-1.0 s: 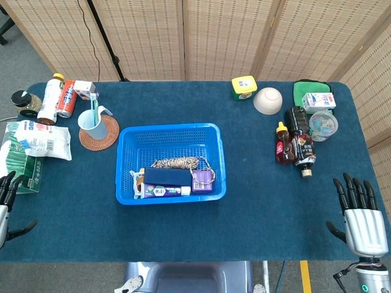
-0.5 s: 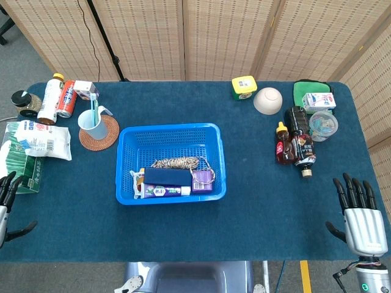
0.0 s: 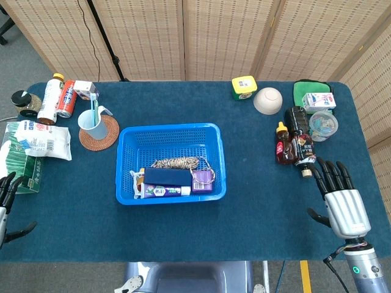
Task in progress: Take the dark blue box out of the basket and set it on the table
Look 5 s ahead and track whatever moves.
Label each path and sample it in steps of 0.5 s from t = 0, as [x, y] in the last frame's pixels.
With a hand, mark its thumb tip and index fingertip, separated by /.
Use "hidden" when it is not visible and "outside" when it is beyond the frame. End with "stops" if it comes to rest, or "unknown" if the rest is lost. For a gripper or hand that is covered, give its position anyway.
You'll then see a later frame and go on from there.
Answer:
dark blue box: [168, 177] [168, 177] [168, 177] [168, 177] [168, 177] [168, 177] [168, 176] [167, 175] [166, 169] [178, 147] [228, 132]
left robot hand: [37, 223]/[23, 177] [40, 221]/[27, 176] [39, 216]/[26, 170] [39, 212]/[26, 167] [38, 211]/[24, 166] [36, 211]/[21, 164] [34, 210]/[18, 164] [34, 210]/[18, 164] [36, 211]/[21, 165] stops
right robot hand: [308, 209]/[310, 165] [270, 195]/[260, 147] [218, 183]/[204, 141] [194, 184]/[175, 142] [177, 189]/[160, 149] [168, 191]/[152, 152] [165, 190]/[152, 149] [167, 185]/[157, 158] [164, 179]/[157, 154] [177, 159]/[170, 132] [226, 144]/[221, 116]

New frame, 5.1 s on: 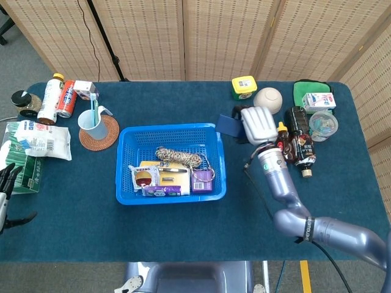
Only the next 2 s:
dark blue box: [239, 129] [271, 143] [261, 156] [257, 165] [257, 168]
right robot hand: [237, 142]/[233, 113] [267, 153]/[266, 128] [257, 165]/[255, 141] [253, 174]/[252, 151] [257, 176]/[249, 143]

